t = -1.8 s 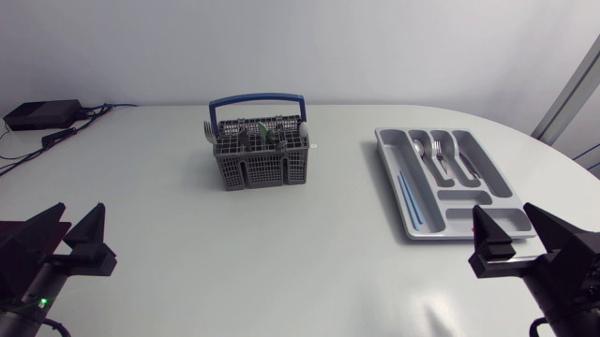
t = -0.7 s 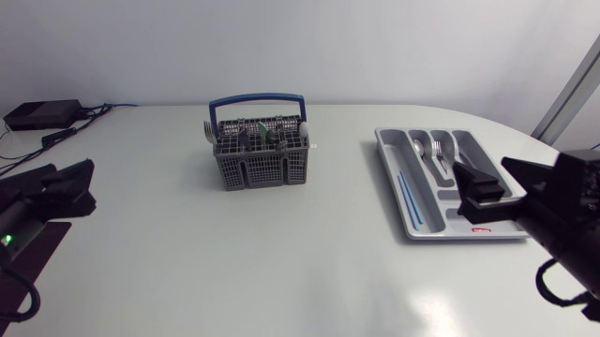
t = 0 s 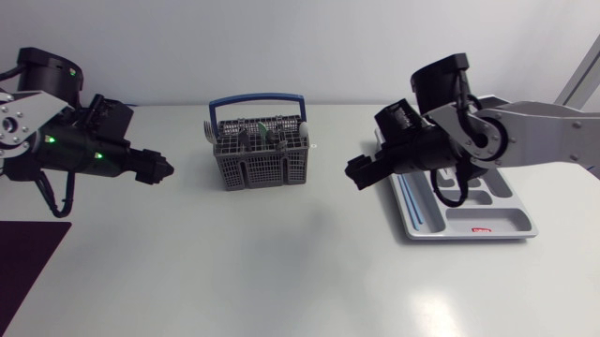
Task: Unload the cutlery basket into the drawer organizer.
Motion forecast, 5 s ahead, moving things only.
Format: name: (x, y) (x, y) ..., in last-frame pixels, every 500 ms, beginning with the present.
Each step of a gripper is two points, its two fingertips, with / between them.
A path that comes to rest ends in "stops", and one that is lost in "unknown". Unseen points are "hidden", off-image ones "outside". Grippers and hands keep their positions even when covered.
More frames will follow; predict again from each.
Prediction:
gray cutlery basket with blue handle: (261, 147) (261, 147) (261, 147) (263, 154) (266, 160) (269, 168) (273, 181) (277, 193) stops
silver fork: (217, 149) (217, 149) (217, 149) (222, 161) (227, 172) (231, 185) (233, 201) (235, 218) (230, 214) (224, 205) (218, 198)
silver table knife: (247, 154) (247, 154) (247, 154) (253, 162) (260, 171) (266, 181) (270, 197) (274, 213) (268, 214) (260, 212) (253, 210)
robot's left gripper: (150, 171)/(183, 181) (181, 159)/(206, 169) (176, 154)/(198, 161) (179, 152)/(199, 158) (187, 153)/(207, 160) (188, 158)/(208, 166) (183, 168)/(203, 178) (184, 202)/(203, 221) (205, 208)/(223, 228) (207, 196)/(226, 212) (213, 182)/(231, 198)
robot's right gripper: (344, 175)/(376, 159) (309, 142)/(337, 129) (302, 142)/(327, 132) (290, 115)/(311, 107) (297, 122)/(302, 120) (305, 133)/(308, 131) (314, 157)/(320, 154) (357, 147)/(389, 133) (350, 185)/(357, 182) (330, 189)/(334, 187) (335, 196)/(339, 193)

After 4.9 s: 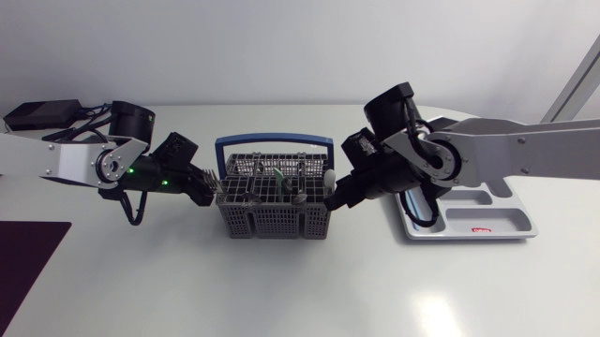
silver fork: (218, 198) (218, 198) (218, 198) (218, 198) (219, 198) (220, 197) (219, 187) (217, 175) (214, 158) stops
robot's left gripper: (213, 183)/(232, 198) (186, 174)/(204, 194) (193, 188)/(200, 226) (207, 179)/(205, 212) (215, 188)/(211, 200) (211, 182)/(208, 187) (208, 164)/(205, 166) (206, 151)/(204, 152) (203, 137)/(203, 138) (201, 131)/(201, 132) (200, 130)/(200, 131)
robot's right gripper: (333, 196)/(337, 194) (344, 191)/(367, 178) (346, 211)/(375, 188) (337, 225)/(365, 199) (332, 230)/(359, 204) (328, 234)/(354, 208) (319, 238)/(345, 209) (310, 236)/(337, 204) (310, 239)/(337, 207) stops

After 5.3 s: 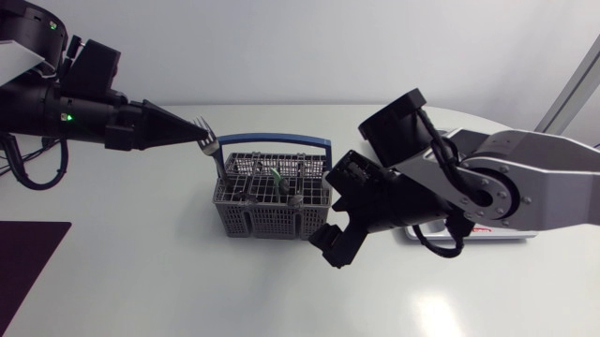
silver fork: (217, 162) (214, 146) (211, 131) (216, 110) (271, 143) (299, 157) (308, 161) (318, 169) (378, 143) (424, 124) (441, 129)
robot's left gripper: (207, 141)/(209, 144) (203, 133)/(206, 135) (201, 130)/(204, 132) (205, 94)/(207, 96) (265, 126)/(264, 129) (297, 143)/(296, 148) (307, 142)/(307, 146) (304, 123)/(304, 139) (273, 99)/(298, 123) (240, 114)/(267, 139) (213, 120)/(241, 146)
robot's right gripper: (308, 245)/(335, 210) (278, 242)/(306, 204) (248, 224)/(277, 185) (267, 198)/(295, 151) (294, 224)/(317, 166) (302, 216)/(315, 180) (306, 205)/(308, 197) (313, 212)/(313, 212) (386, 179)/(386, 179) (435, 146)/(435, 146) (455, 150)/(455, 150)

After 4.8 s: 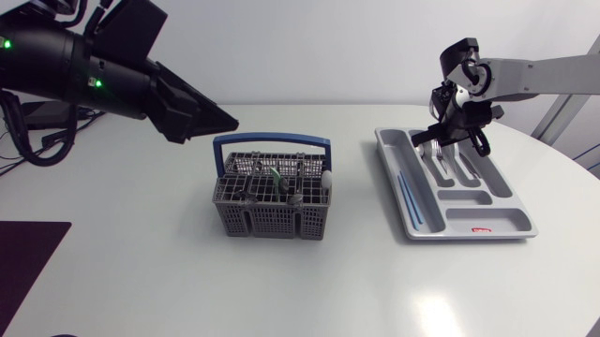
silver fork: (441, 120) (442, 143) (442, 158) (442, 158) (442, 158) hidden (442, 158) stops
silver table knife: (251, 208) (251, 208) (251, 208) (251, 208) (251, 208) (251, 208) (251, 208) (251, 208) (252, 201) (248, 184) (247, 173)
robot's left gripper: (218, 116)/(245, 141) (207, 121)/(235, 147) (197, 123)/(225, 152) (187, 146)/(208, 187) (212, 180)/(228, 229) (238, 184)/(253, 231) (249, 189)/(262, 232) (256, 201)/(262, 220) (259, 201)/(261, 208) (252, 194)/(254, 199) (247, 185)/(249, 190)
robot's right gripper: (447, 145)/(447, 145) (460, 153)/(460, 153) (448, 163)/(460, 160) (432, 137)/(461, 130) (379, 170)/(410, 152) (344, 213)/(371, 188) (310, 233)/(334, 202) (295, 243)/(317, 209) (291, 248)/(312, 213) (284, 246)/(305, 210) (280, 243)/(301, 207)

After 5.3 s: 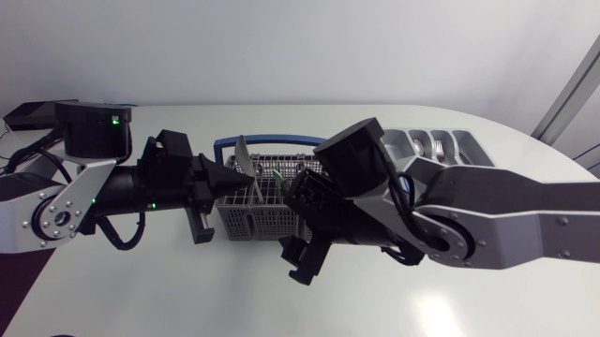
silver table knife: (251, 173) (257, 179) (253, 182) (258, 178) (258, 172) (254, 171) (247, 167) (248, 167) (246, 158) (242, 145) (241, 129)
robot's left gripper: (253, 188)/(255, 193) (259, 194)/(262, 200) (260, 195)/(268, 217) (266, 199)/(269, 206) (266, 195)/(267, 200) (262, 192)/(265, 197) (257, 188)/(261, 192) (257, 190)/(262, 194) (256, 179)/(261, 182) (251, 170)/(256, 172) (254, 157)/(258, 160)
robot's right gripper: (280, 244)/(300, 207) (280, 244)/(300, 207) (280, 244)/(300, 208) (281, 246)/(301, 209) (281, 246)/(302, 209) (282, 249)/(301, 213) (282, 250)/(301, 213) (281, 249)/(301, 213) (283, 252)/(303, 216) (285, 254)/(304, 218) (295, 235)/(316, 198)

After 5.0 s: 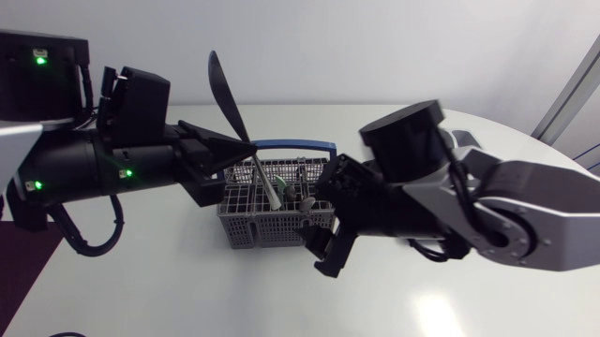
silver table knife: (241, 129) (290, 142) (314, 156) (319, 162) (331, 160) (408, 139) (470, 135) (490, 137) (487, 147) (470, 155) (470, 164)
robot's left gripper: (254, 157)/(258, 160) (298, 171)/(300, 174) (321, 185)/(324, 188) (326, 190)/(328, 193) (318, 170)/(332, 188) (287, 160)/(316, 195) (268, 163)/(296, 203) (260, 170)/(287, 210) (257, 177)/(282, 217) (252, 182)/(277, 223) (253, 185)/(277, 227)
robot's right gripper: (295, 235)/(316, 198) (325, 226)/(344, 189) (317, 234)/(331, 204) (319, 223)/(322, 216) (328, 225)/(329, 223) (400, 185)/(401, 184) (472, 164)/(473, 164) (487, 164)/(488, 164) (486, 172)/(487, 172) (478, 181)/(479, 181) (480, 175)/(503, 174)

